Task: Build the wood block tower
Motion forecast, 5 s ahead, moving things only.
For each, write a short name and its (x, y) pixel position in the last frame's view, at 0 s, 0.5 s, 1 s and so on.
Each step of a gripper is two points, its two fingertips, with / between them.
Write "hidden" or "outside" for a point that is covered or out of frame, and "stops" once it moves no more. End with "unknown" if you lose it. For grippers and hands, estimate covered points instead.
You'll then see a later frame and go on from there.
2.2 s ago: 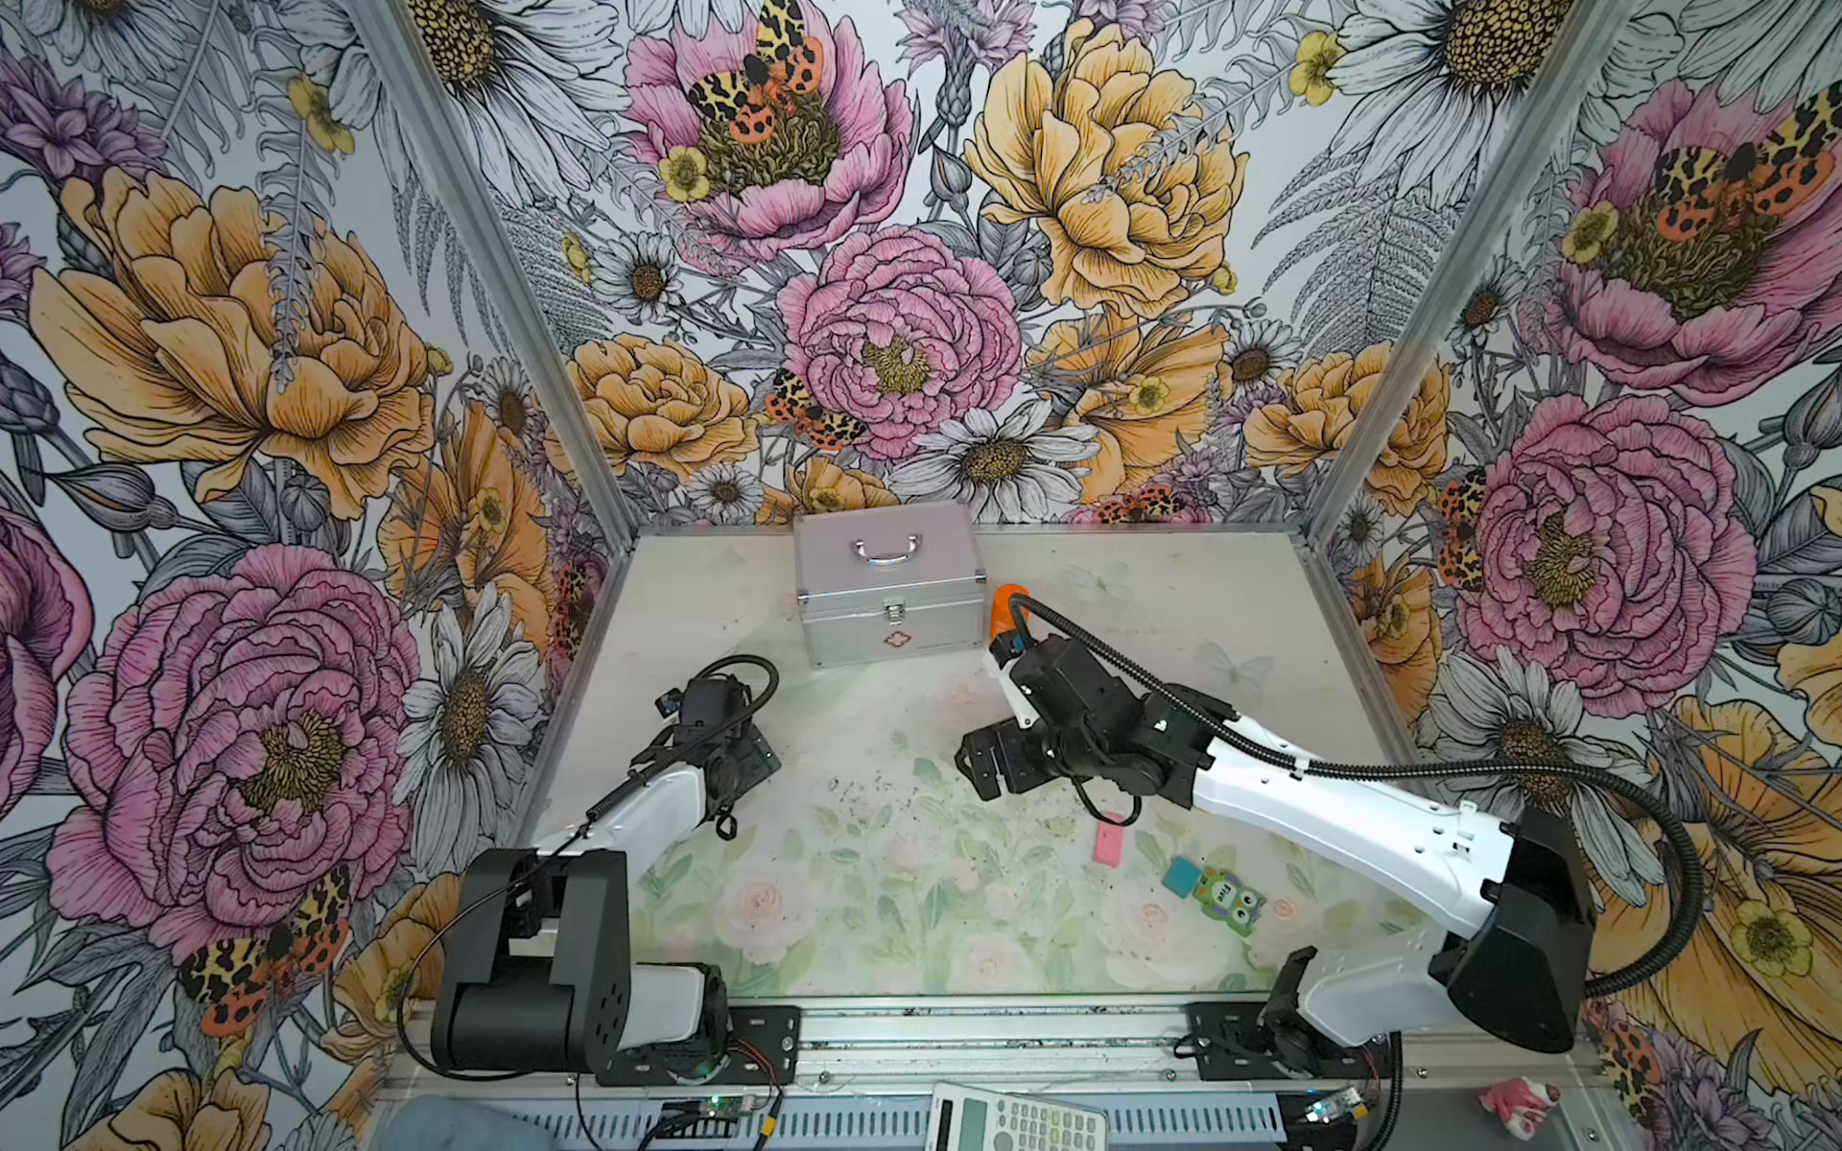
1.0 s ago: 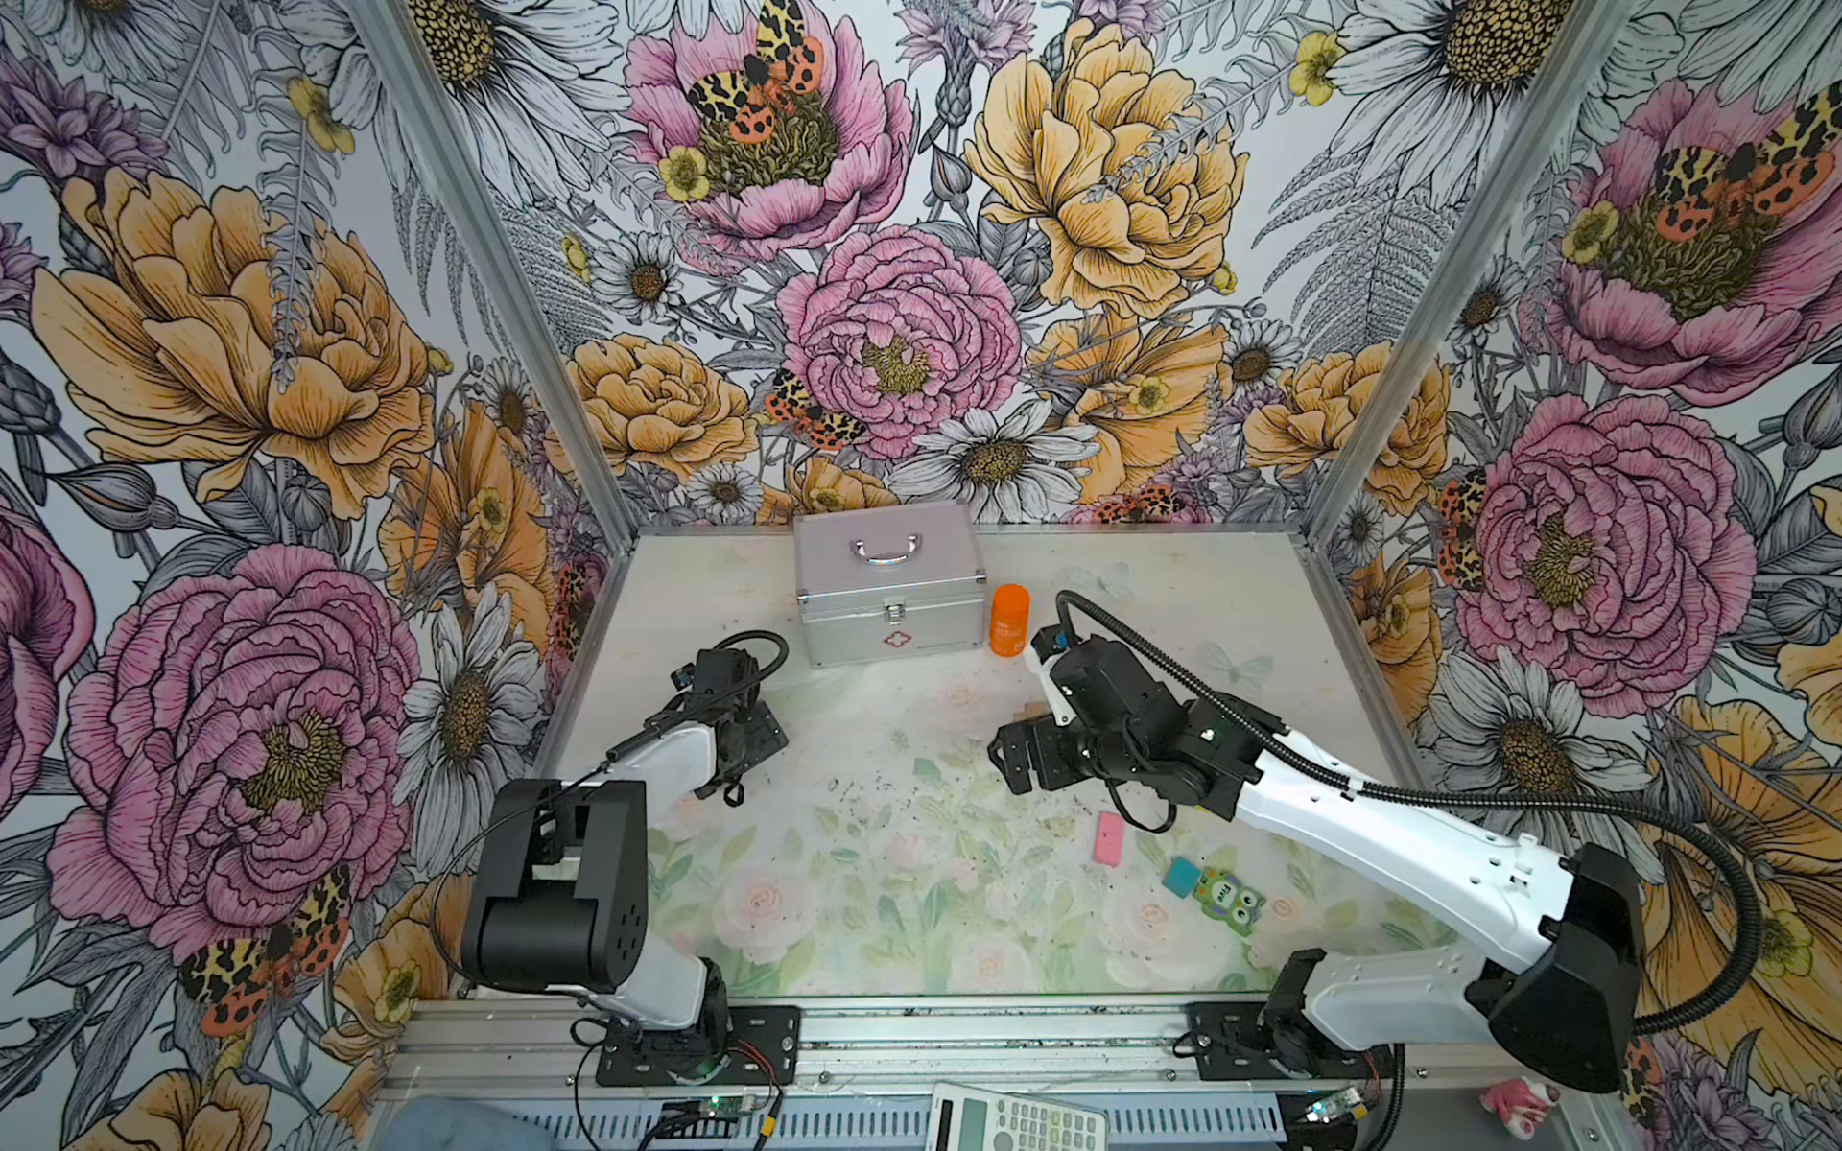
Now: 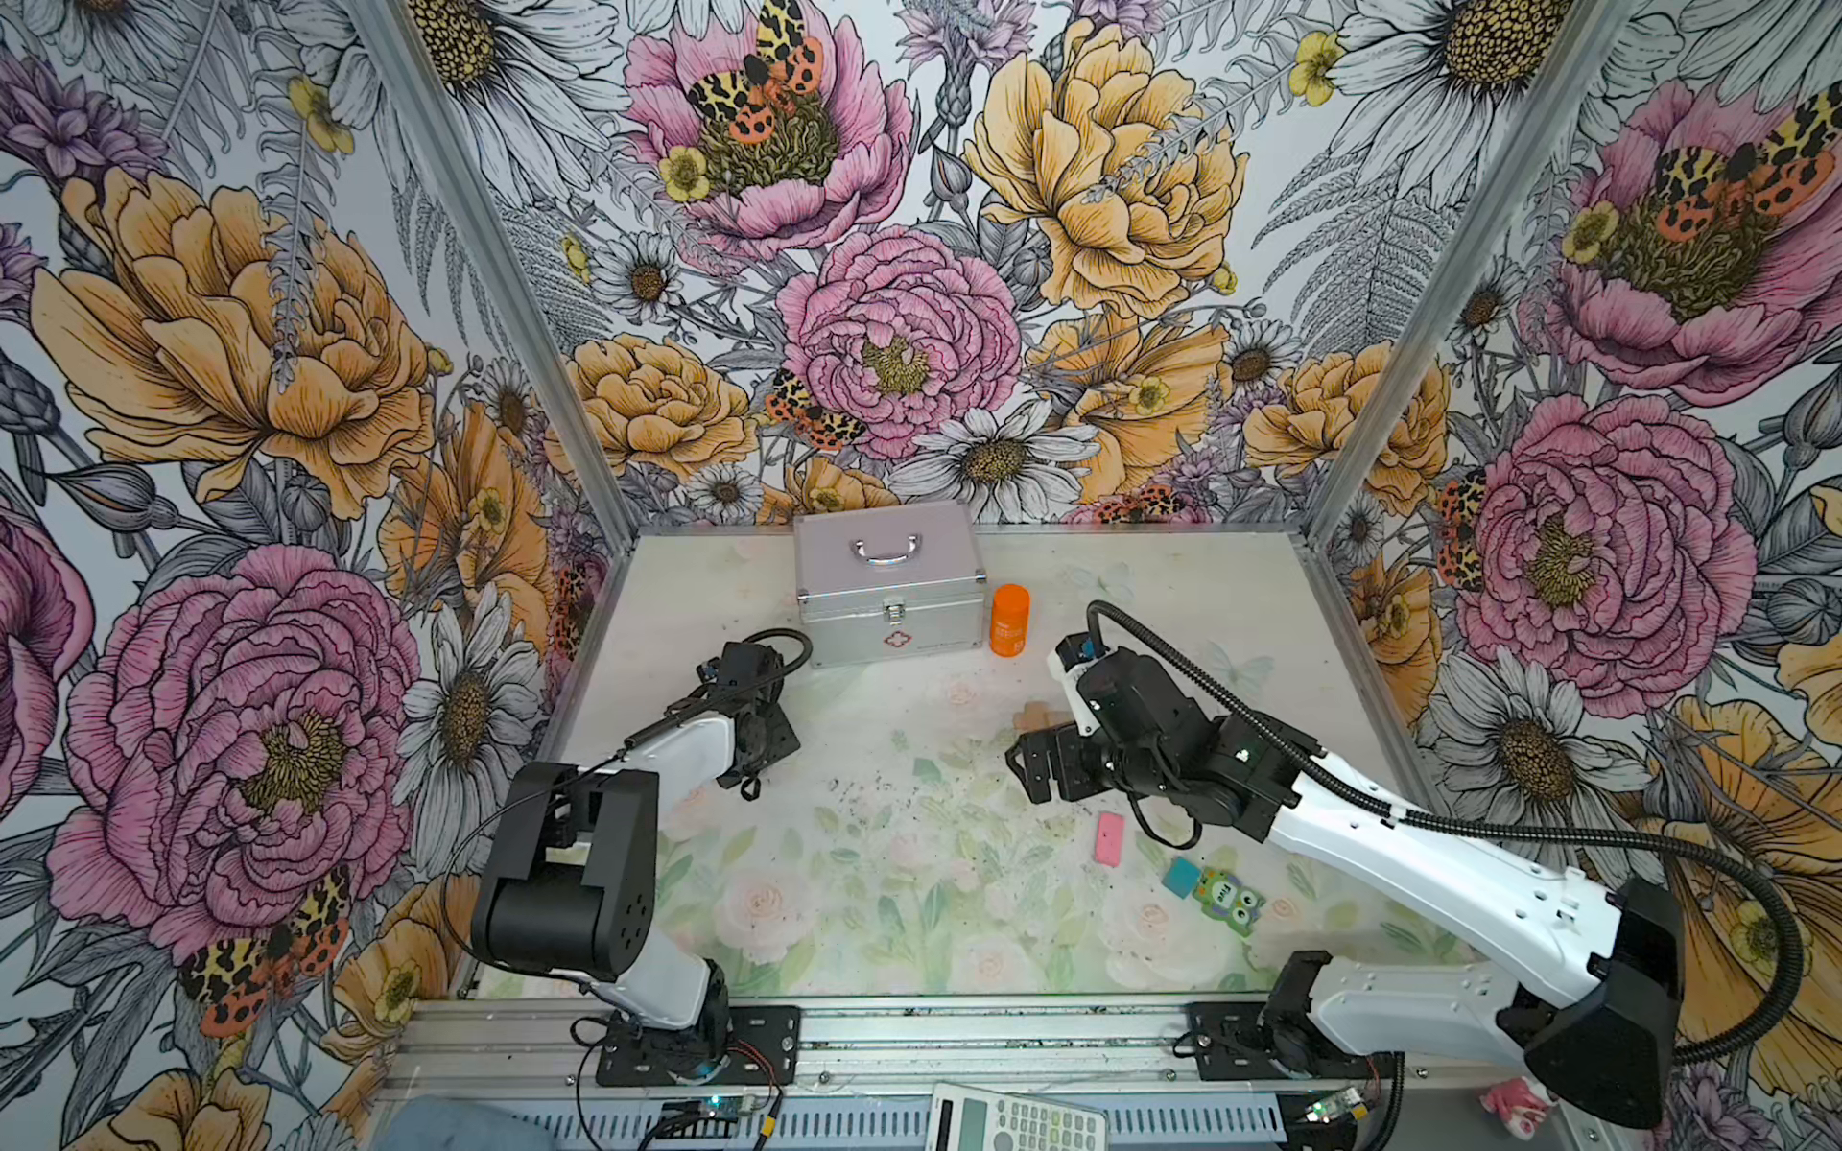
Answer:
robot's left gripper: (741, 761)/(780, 739) (737, 765)/(761, 751) (756, 763)/(774, 754) (849, 720)/(867, 715) (957, 690)/(976, 688) (1036, 710)/(1055, 710) (1053, 719)/(1072, 719) (1057, 726)/(1076, 726) stops
robot's right gripper: (1010, 756)/(1082, 737) (1016, 760)/(1088, 741) (1020, 762)/(1092, 744) (1042, 761)/(1114, 746) (1131, 743)/(1210, 747) (1145, 754)/(1224, 759) (1167, 760)/(1247, 768) stops

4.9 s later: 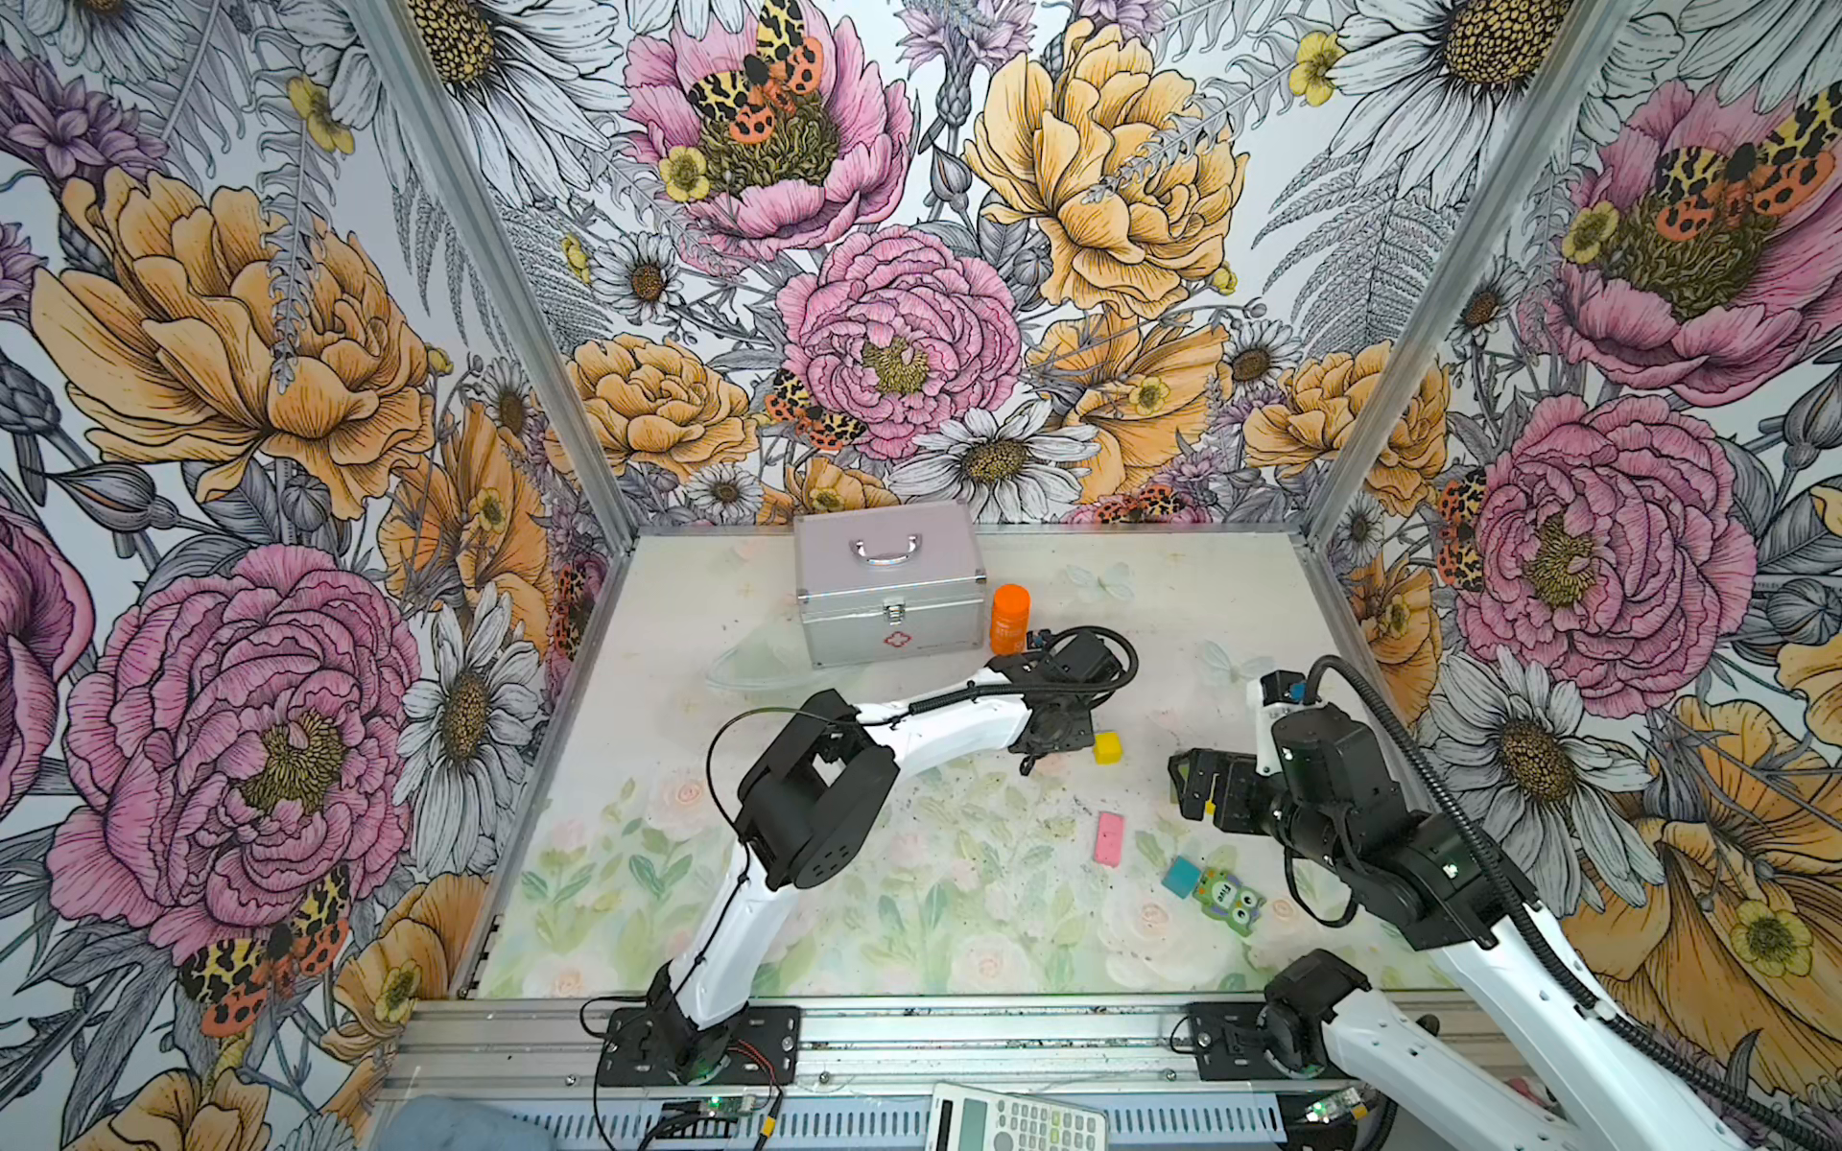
robot's left gripper: (1049, 733)/(1069, 731) (1049, 733)/(1070, 731) (1049, 732)/(1073, 730) (1051, 706)/(1088, 703) (877, 724)/(940, 716) (804, 760)/(866, 745) (788, 760)/(849, 742) stops
robot's right gripper: (1172, 763)/(1253, 772) (1172, 763)/(1252, 772) (1172, 763)/(1253, 772) (1166, 760)/(1245, 768) (1093, 746)/(1170, 752) (1027, 721)/(1099, 725) (1024, 722)/(1079, 725) (1024, 722)/(1070, 725) stops

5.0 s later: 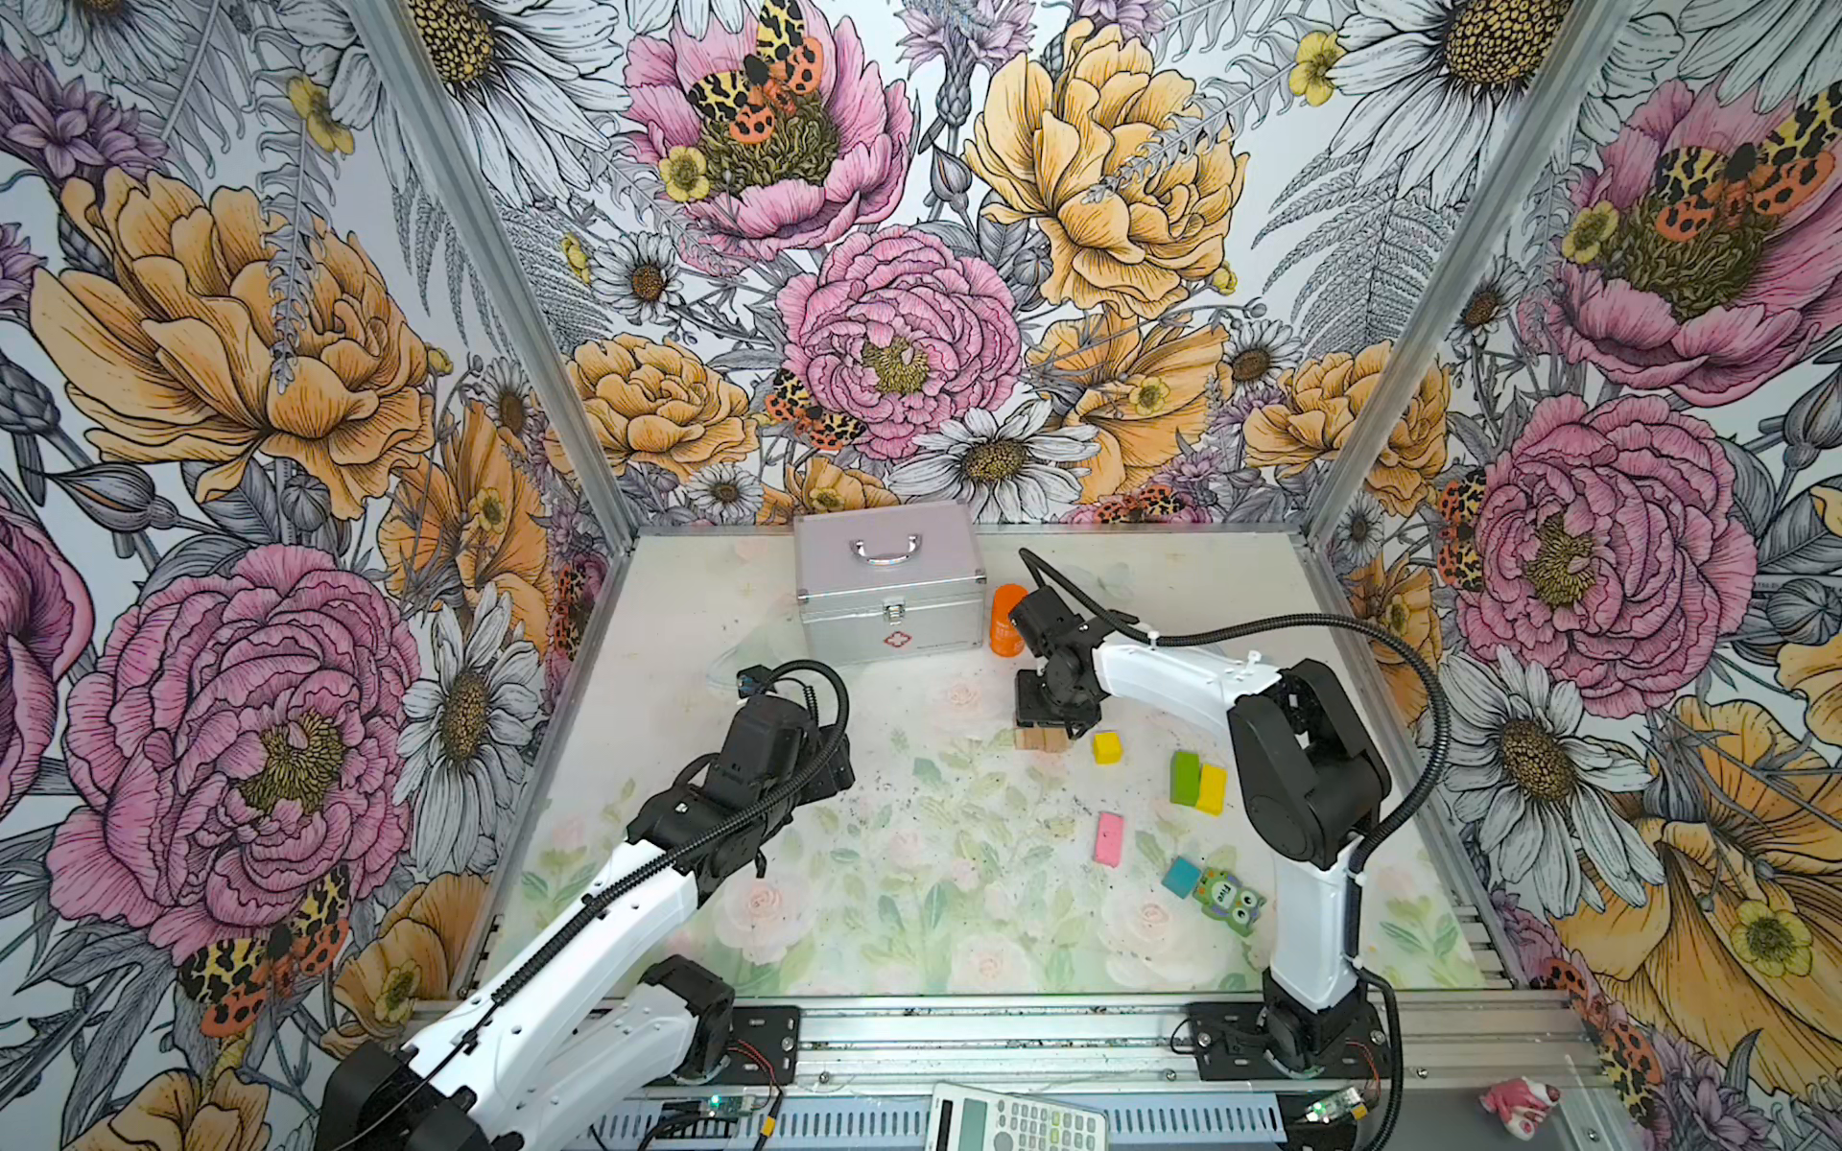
robot's left gripper: (787, 758)/(846, 741) (788, 757)/(848, 740) (839, 777)/(907, 769) (877, 799)/(949, 799) (885, 804)/(960, 806) (852, 768)/(928, 761) (873, 759)/(946, 760) (929, 760)/(1000, 776) stops
robot's right gripper: (1025, 716)/(1061, 717) (1025, 705)/(1075, 705) (1092, 734)/(1152, 739) (1120, 783)/(1180, 792) (1122, 789)/(1182, 799) (1154, 770)/(1202, 782) (1161, 756)/(1208, 768) (1160, 763)/(1204, 776) (1168, 768)/(1201, 778) stops

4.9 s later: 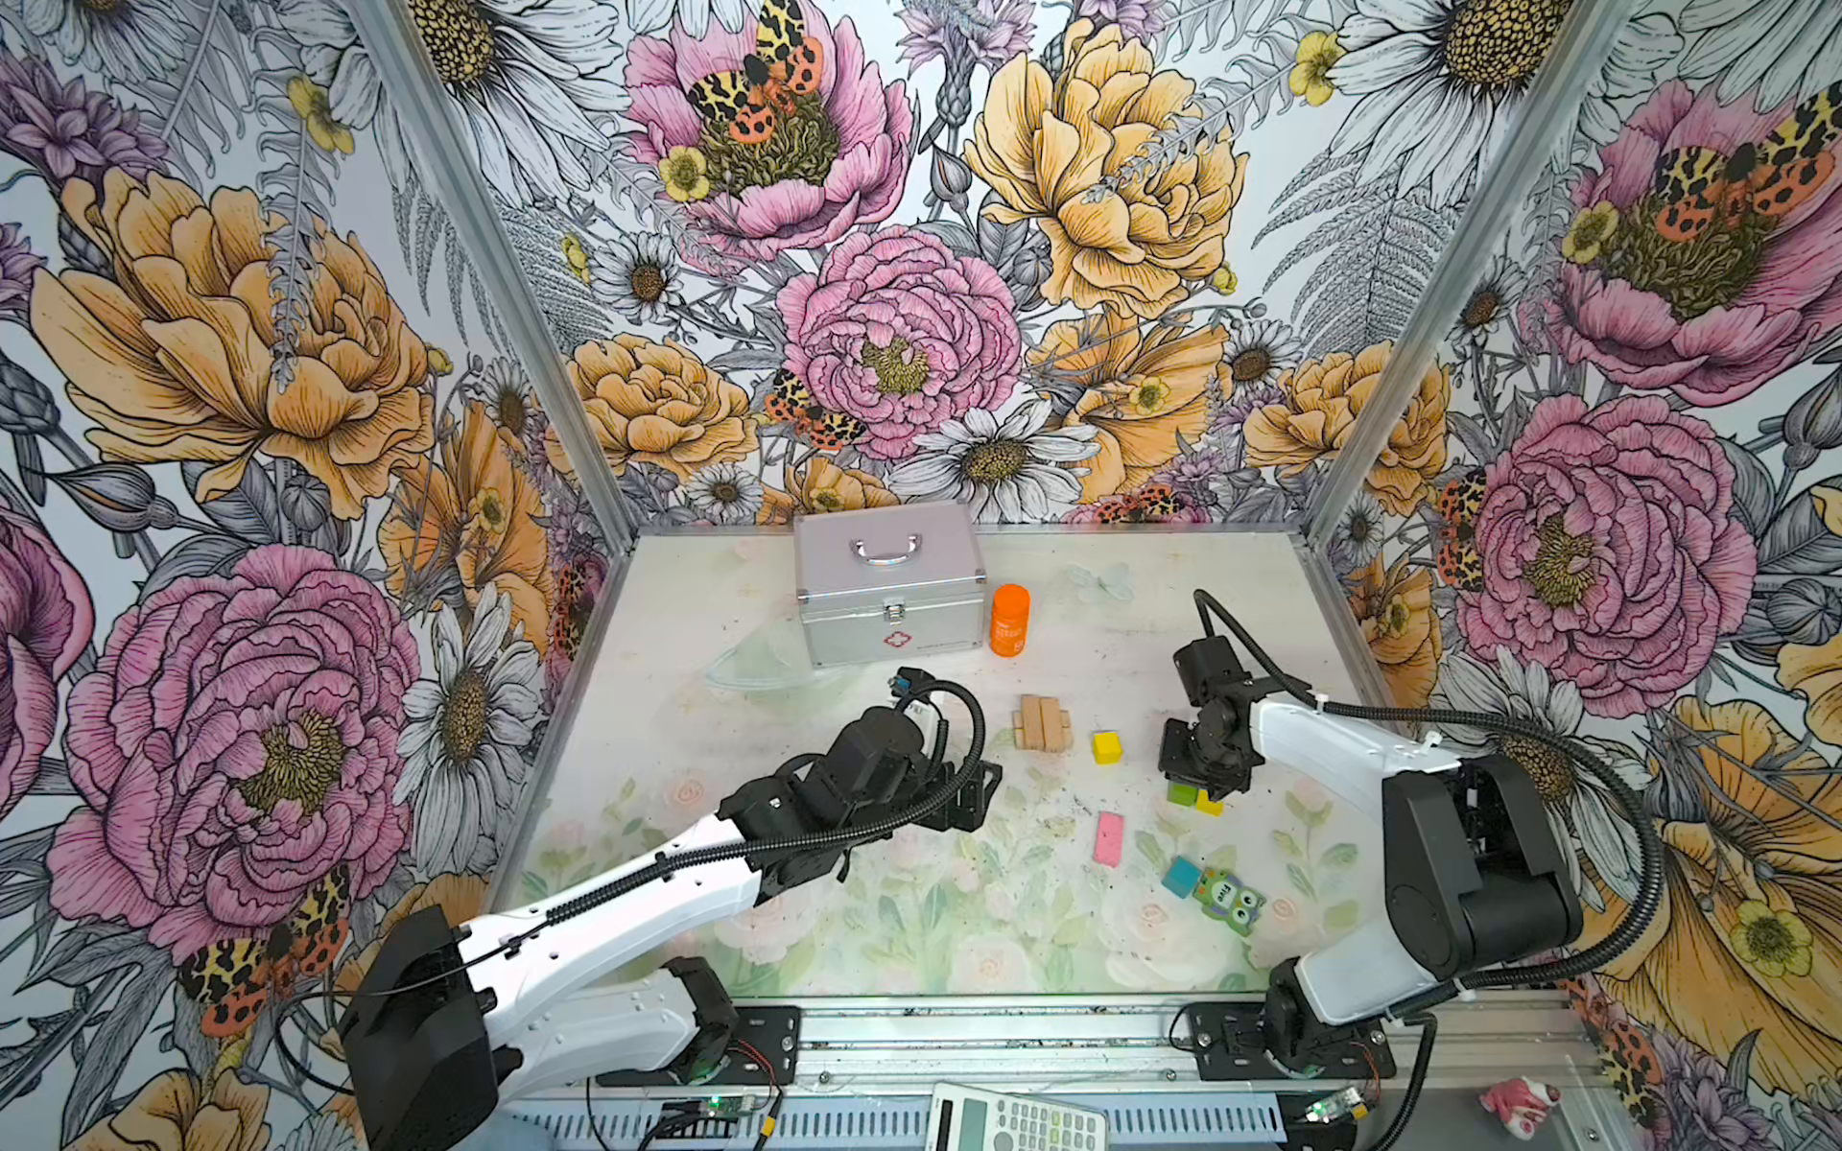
green rectangular block: (1183, 777) (1183, 777) (1183, 777) (1183, 777) (1179, 770) (1171, 752) (1169, 729) hidden hidden (1169, 719) (1169, 719)
robot's left gripper: (928, 758)/(999, 774) (924, 755)/(996, 770) (920, 753)/(992, 768) (917, 752)/(989, 766) (916, 752)/(989, 766) (911, 746)/(983, 759) (901, 743)/(973, 754) (894, 752)/(966, 762) (867, 768)/(939, 776) stops
robot's right gripper: (1173, 773)/(1196, 779) (1174, 773)/(1196, 779) (1172, 773)/(1194, 779) (1171, 771)/(1193, 778) (1171, 772)/(1193, 778) (1160, 738)/(1181, 743) (1153, 712)/(1195, 722) (1131, 740)/(1174, 749) (1105, 802)/(1144, 809) (1093, 826)/(1127, 830) (1090, 827)/(1122, 831)

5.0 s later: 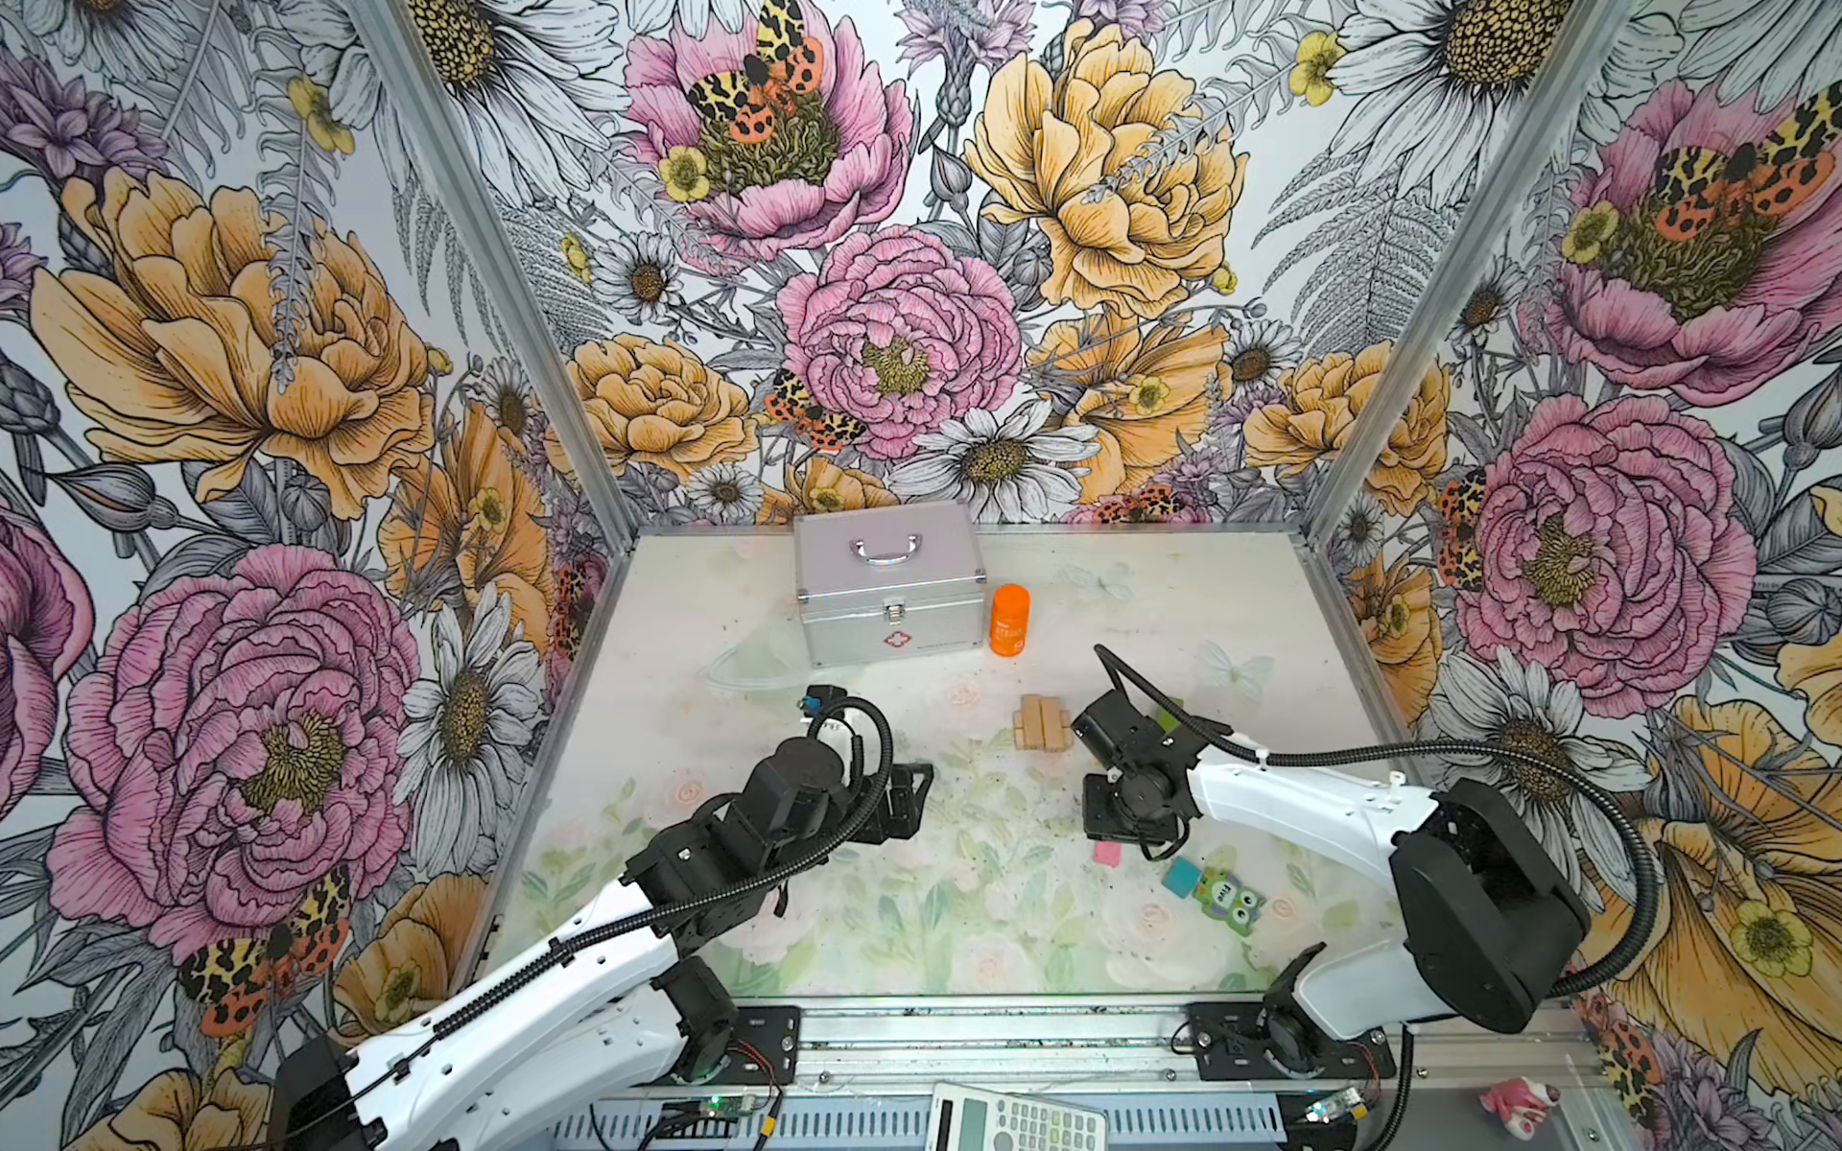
pink rectangular block: (1108, 837) (1108, 837) (1108, 837) (1108, 837) (1108, 837) (1110, 837) (1094, 812) (1063, 763) (1046, 726) stops
robot's left gripper: (858, 768)/(930, 772) (858, 768)/(930, 772) (858, 767)/(930, 772) (858, 768)/(930, 772) (858, 767)/(930, 773) (856, 765)/(927, 770) (852, 764)/(924, 767) (841, 757)/(913, 757) stops
robot's right gripper: (1090, 827)/(1122, 830) (1090, 829)/(1120, 832) (1091, 827)/(1123, 831) (1100, 827)/(1138, 833) (1100, 826)/(1133, 833) (1098, 833)/(1125, 838) (1096, 831)/(1118, 835) (1054, 762)/(1076, 764) (1033, 712)/(1054, 713) stops

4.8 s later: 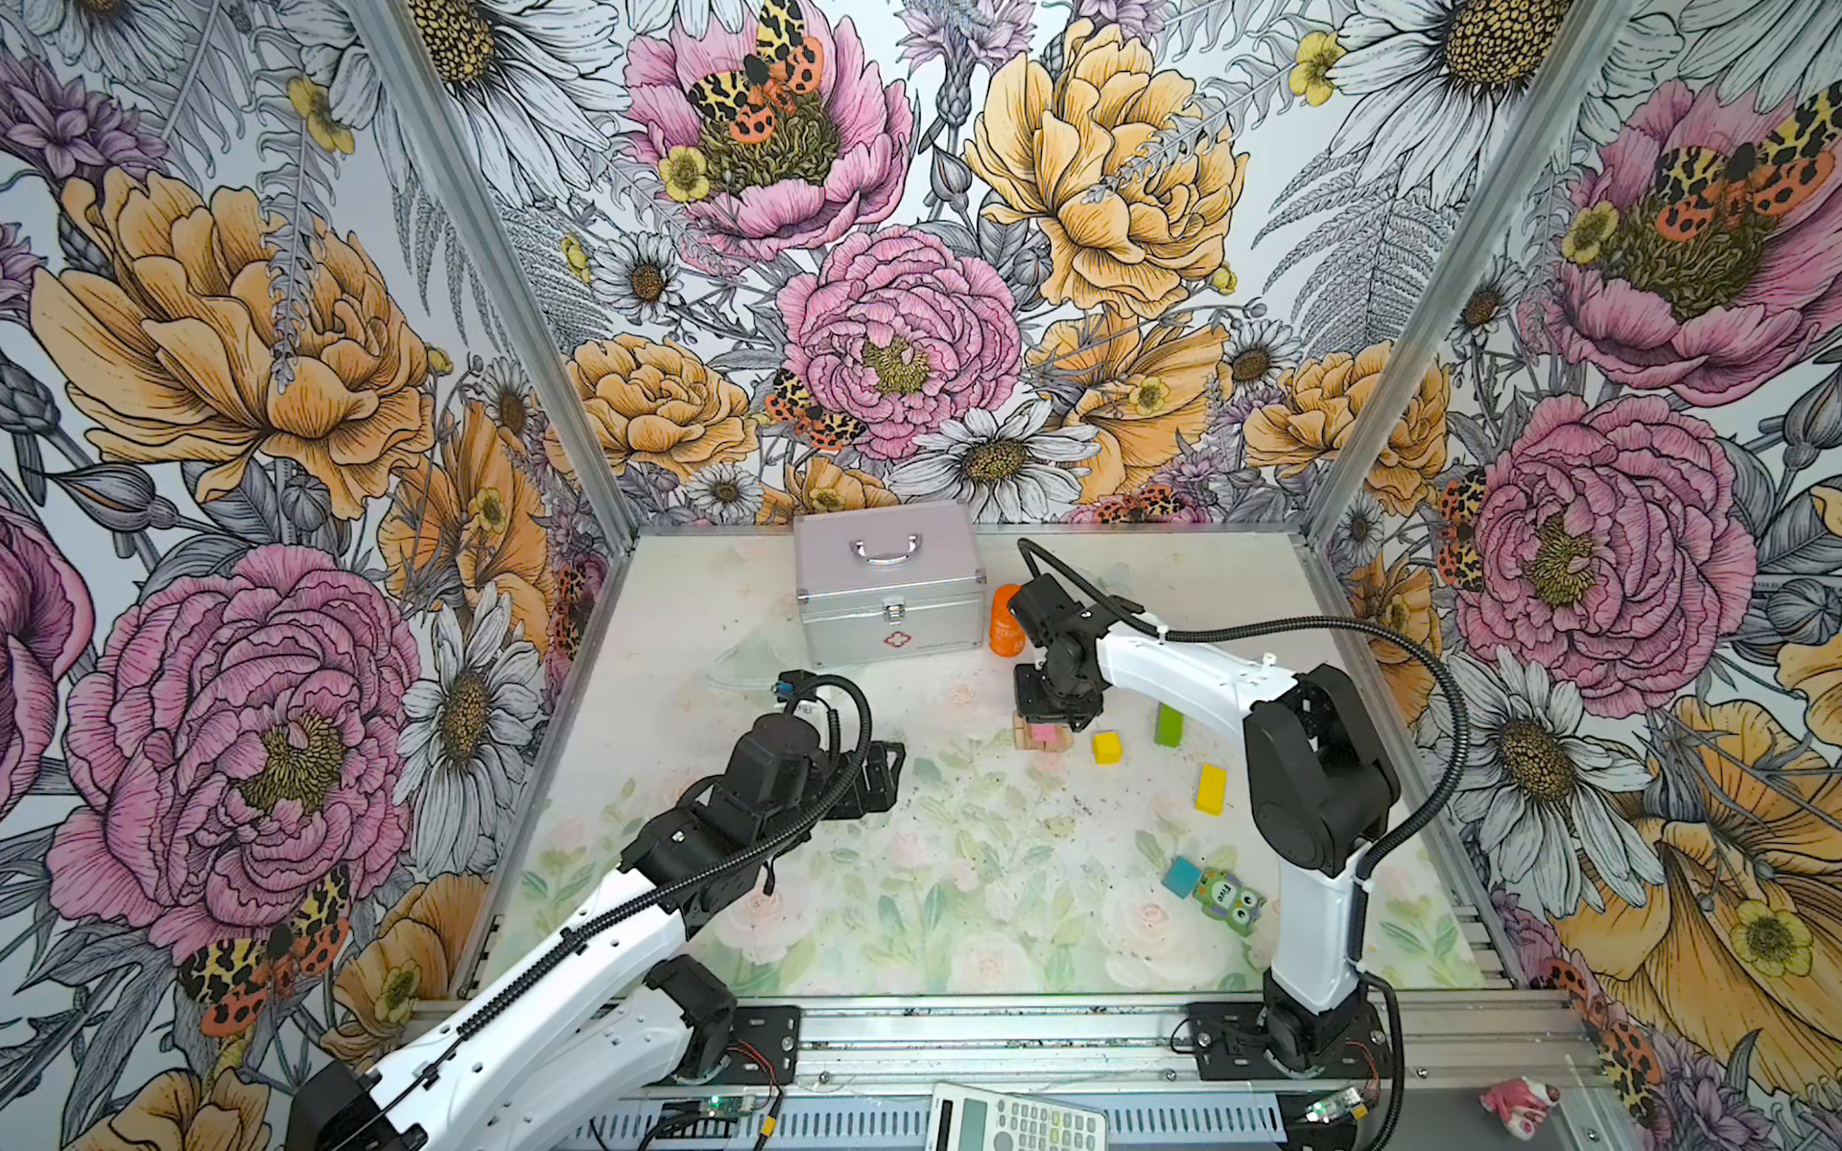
robot's left gripper: (831, 756)/(902, 751) (828, 755)/(899, 749) (828, 754)/(898, 749) (827, 754)/(898, 749) (827, 754)/(898, 748) (828, 754)/(898, 749) (888, 771)/(956, 776) (926, 778)/(996, 794) (910, 770)/(983, 785) stops
robot's right gripper: (1030, 715)/(1050, 715) (1024, 718)/(1044, 717) (1023, 718)/(1044, 717) (1020, 714)/(1043, 714) (1017, 716)/(1046, 715) (1032, 681)/(1067, 681) (1141, 768)/(1180, 773) (1203, 774)/(1240, 788) (1195, 780)/(1229, 792) stops

